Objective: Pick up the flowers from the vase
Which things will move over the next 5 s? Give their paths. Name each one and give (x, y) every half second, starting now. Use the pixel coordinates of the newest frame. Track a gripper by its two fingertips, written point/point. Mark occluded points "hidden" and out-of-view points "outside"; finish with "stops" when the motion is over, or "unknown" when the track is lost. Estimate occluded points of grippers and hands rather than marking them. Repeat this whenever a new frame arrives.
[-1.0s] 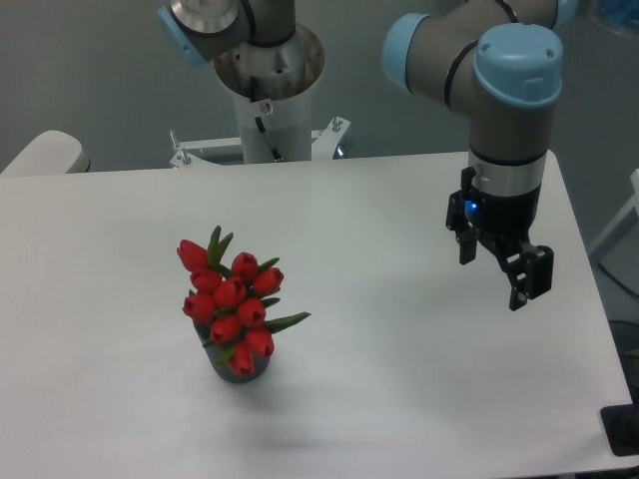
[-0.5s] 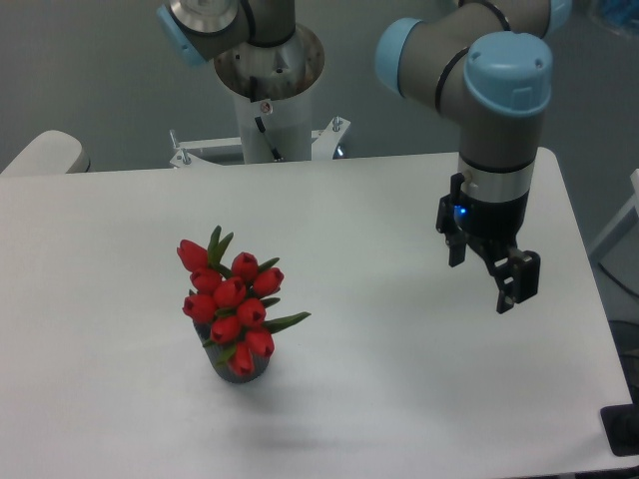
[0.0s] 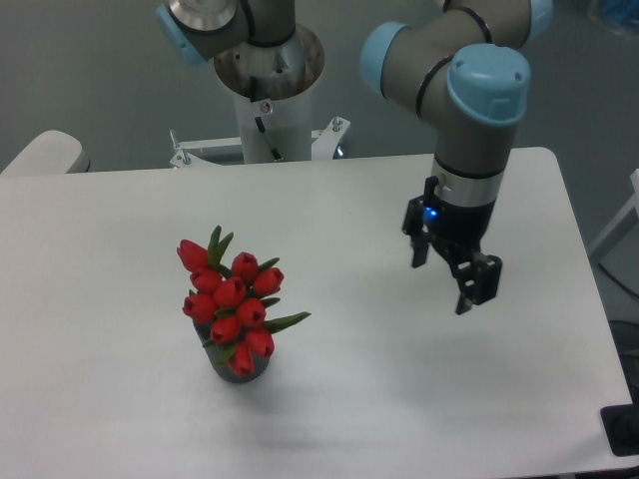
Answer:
red tulip bouquet: (234, 304) (234, 304) (234, 304) (234, 304) (234, 304) (233, 304) (230, 304) (223, 302) (213, 295) (215, 294) (224, 291)
gripper: (466, 310)/(425, 267) (394, 309)/(347, 268) (333, 309)/(287, 267) (295, 310)/(251, 264) (260, 322)/(221, 275) (244, 326)/(207, 278) (238, 330)/(203, 280) (232, 328)/(198, 280) (222, 322)/(201, 292) (224, 320)/(206, 295) (234, 315)/(220, 298)

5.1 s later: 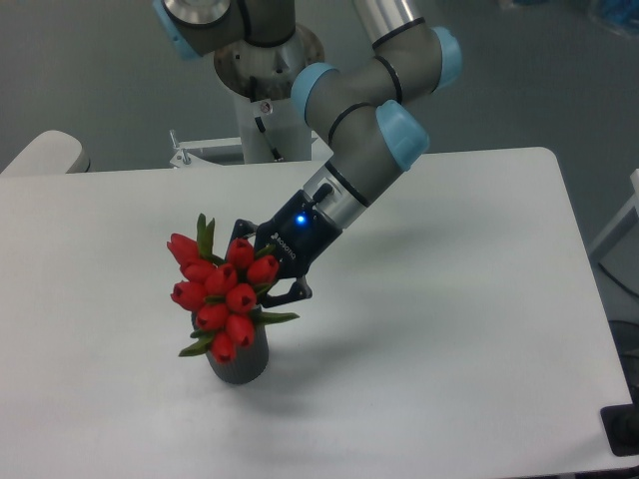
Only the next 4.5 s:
red tulip bouquet: (225, 290) (222, 266) (218, 236) (238, 224) (287, 218) (353, 230) (433, 287) (471, 318) (474, 324) (474, 324)
gripper: (233, 314)/(219, 297) (229, 293)/(214, 277) (221, 271)/(203, 254) (237, 264)/(219, 248) (278, 255)/(260, 242) (343, 260)/(324, 248) (430, 320)/(410, 309) (463, 342)/(444, 331) (464, 346)/(445, 336) unknown

